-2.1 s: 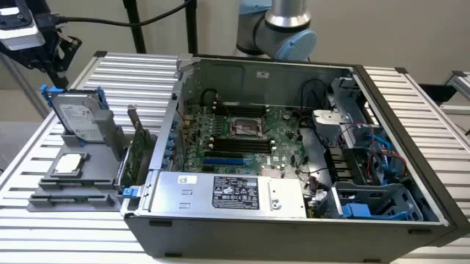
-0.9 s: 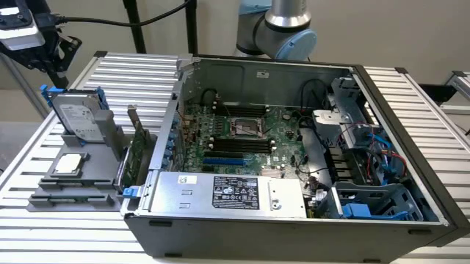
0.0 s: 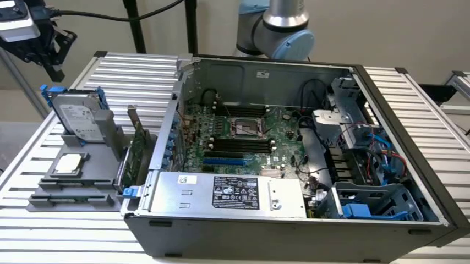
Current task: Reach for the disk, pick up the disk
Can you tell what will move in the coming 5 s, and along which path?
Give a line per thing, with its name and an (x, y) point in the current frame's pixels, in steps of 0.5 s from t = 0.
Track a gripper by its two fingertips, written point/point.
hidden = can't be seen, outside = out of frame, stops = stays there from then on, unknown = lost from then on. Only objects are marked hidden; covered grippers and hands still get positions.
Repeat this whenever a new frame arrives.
gripper: (62, 81)/(61, 81) (54, 79)/(53, 79) stops

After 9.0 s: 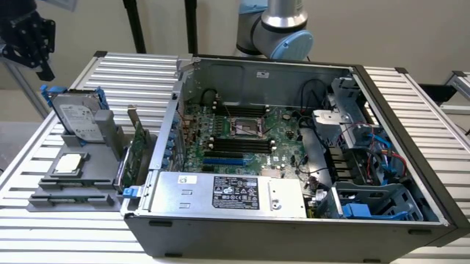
gripper: (50, 80)/(50, 80) (52, 80)/(52, 80) (54, 81)/(53, 81) (56, 78)/(54, 81) (59, 77)/(52, 86) (62, 77)/(51, 91) (64, 81)/(53, 94) (66, 85)/(55, 98) (68, 88)/(57, 102) (68, 91)/(59, 105) (69, 94)/(60, 107)

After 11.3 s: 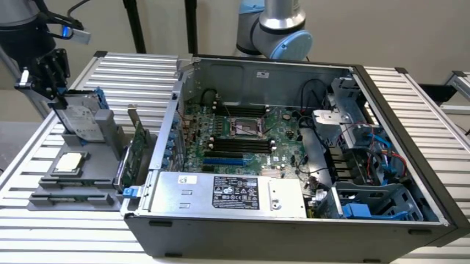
hard disk in blue caddy: (81, 117) (81, 117) (81, 115) (79, 107) (76, 99) (73, 91) (71, 81) (70, 72) (71, 62) (79, 52) (89, 44)
gripper: (69, 102)/(64, 109) (69, 102)/(64, 109) (67, 99)/(63, 106) (63, 92)/(58, 99) (59, 83)/(53, 90) (54, 73)/(49, 80) (51, 63)/(45, 70) (49, 52)/(43, 59) (49, 41)/(42, 48) (55, 30)/(49, 37) (65, 21)/(59, 28)

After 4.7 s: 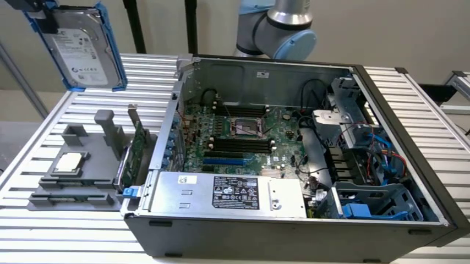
hard disk in blue caddy: (82, 48) (94, 42) (105, 36) (118, 34) (130, 33) (143, 33) (155, 33) (168, 34) (181, 34) (192, 37) (200, 39)
gripper: (59, 26)/(53, 33) (69, 18)/(64, 24) (81, 12)/(76, 18) (94, 9)/(89, 16) (106, 9)/(102, 15) (119, 9)/(116, 16) (133, 10)/(130, 16) (146, 10)/(144, 17) (160, 9)/(158, 16) (172, 11)/(171, 19) (181, 15)/(180, 22)

